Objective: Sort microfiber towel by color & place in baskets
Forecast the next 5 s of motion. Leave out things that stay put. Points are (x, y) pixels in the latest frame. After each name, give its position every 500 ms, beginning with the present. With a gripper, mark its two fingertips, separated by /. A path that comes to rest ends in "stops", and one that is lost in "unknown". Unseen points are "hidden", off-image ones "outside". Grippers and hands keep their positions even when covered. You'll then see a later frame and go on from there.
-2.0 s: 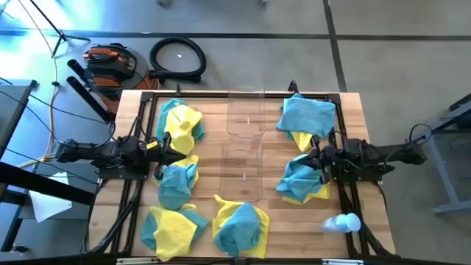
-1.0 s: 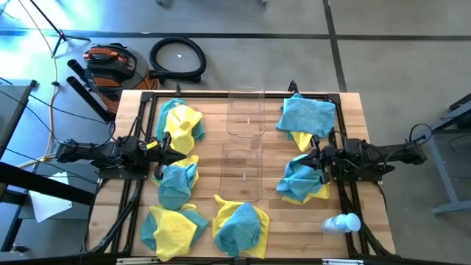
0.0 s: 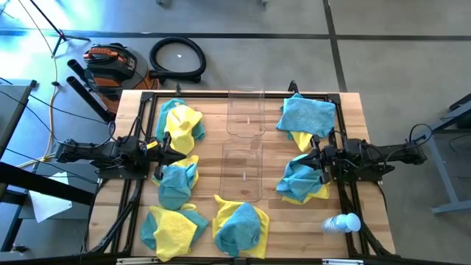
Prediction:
robot's right gripper: (297, 162)/(297, 162) (297, 162)/(297, 162) (297, 162)/(297, 162) (297, 162)/(297, 162) (297, 161)/(297, 161) (302, 143)/(302, 143) (306, 141)/(306, 141) (314, 161)/(315, 161) (309, 170)/(320, 168) (304, 175)/(313, 174) (311, 169)/(312, 169)

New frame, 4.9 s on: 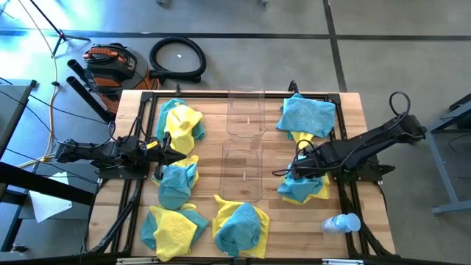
blue microfiber towel: (301, 180) (299, 144) (270, 103) (245, 108) (243, 118) stops
robot's right gripper: (309, 174)/(311, 173) (304, 131)/(304, 131) (273, 87)/(273, 87) (247, 105)/(247, 105) (244, 116)/(245, 116) (245, 114)/(251, 111) (233, 111)/(238, 108) (238, 118)/(241, 116) (243, 106)/(246, 105) (258, 121)/(258, 121) (278, 160)/(278, 160)

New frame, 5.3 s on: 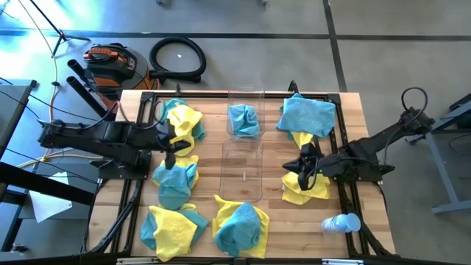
yellow microfiber towel: (183, 128) (183, 128) (183, 128) (183, 128) (182, 129) (187, 132) (210, 143) (221, 159) (232, 172) (239, 174) (239, 174)
robot's left gripper: (192, 144)/(192, 144) (201, 145)/(201, 145) (200, 136)/(201, 136) (182, 117)/(188, 120) (179, 122)/(181, 125) (183, 121)/(183, 121) (202, 129)/(202, 129) (237, 142)/(237, 142) (234, 158)/(234, 158) (238, 166)/(238, 166) (240, 169)/(240, 172)
robot's right gripper: (284, 166)/(284, 166) (303, 163)/(303, 163) (307, 158)/(307, 158) (307, 152)/(307, 152) (307, 141)/(307, 141) (307, 141)/(307, 141) (308, 144)/(308, 144) (309, 147)/(309, 147) (309, 151)/(309, 151) stops

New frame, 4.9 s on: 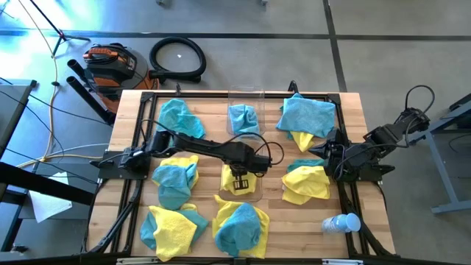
yellow microfiber towel: (306, 184) (306, 184) (306, 184) (306, 184) (306, 184) (306, 184) (306, 184) (306, 184) (305, 185) (294, 167) (258, 152)
robot's left gripper: (239, 169)/(239, 170) (242, 168)/(243, 175) (241, 157)/(244, 165) (240, 162)/(243, 170) (235, 164)/(236, 172) (207, 157)/(209, 165) (198, 159)/(200, 167) (202, 159)/(203, 167) (203, 156)/(205, 164) stops
robot's right gripper: (309, 151)/(309, 151) (309, 151)/(309, 151) (309, 151)/(309, 151) (309, 150)/(309, 150) (296, 160)/(296, 160) (288, 168)/(288, 168) (312, 177)/(313, 177) (307, 179)/(316, 176) (312, 177)/(313, 177) (307, 159)/(307, 159) (273, 147)/(273, 147)

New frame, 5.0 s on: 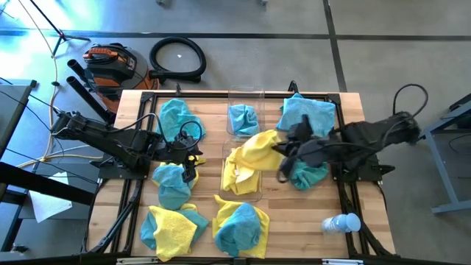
yellow microfiber towel: (258, 152) (244, 177) (242, 180) (240, 183) (239, 183) (239, 182) (240, 180) stops
robot's left gripper: (203, 155)/(205, 162) (203, 155)/(205, 162) (201, 154)/(203, 162) (196, 150)/(197, 158) stops
robot's right gripper: (273, 147)/(273, 147) (247, 171)/(247, 171) (236, 182)/(236, 182) (236, 186)/(237, 184) (234, 181)/(237, 173) (237, 184)/(239, 179) (236, 174)/(238, 168) (245, 177)/(245, 176) (239, 169)/(239, 169) (236, 170)/(236, 170) (241, 180)/(244, 175)

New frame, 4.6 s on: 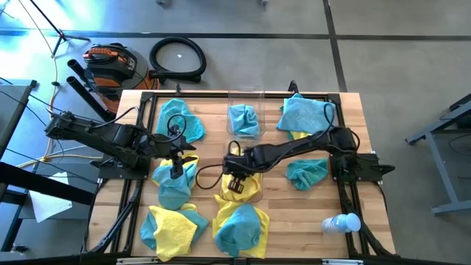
blue microfiber towel: (175, 185) (175, 185) (175, 185) (175, 185) (175, 185) (175, 186) (174, 186) (182, 180) (201, 144) (229, 109) (250, 104)
robot's left gripper: (196, 150)/(197, 158) (196, 150)/(197, 158) (196, 150)/(197, 158) (196, 150)/(197, 157) (191, 158)/(196, 162) (178, 172)/(184, 174) (177, 178)/(182, 180) (181, 172)/(181, 172) (196, 134)/(196, 134) (230, 83)/(230, 83) (248, 84)/(248, 84)
robot's right gripper: (235, 173)/(235, 172) (240, 181)/(244, 175) (245, 170)/(249, 161) (274, 170)/(278, 161) (297, 170)/(300, 164) (298, 168)/(301, 160) (298, 169)/(301, 161) (298, 169)/(301, 161) (297, 165)/(300, 157) (295, 161)/(299, 154) (294, 154)/(300, 149)

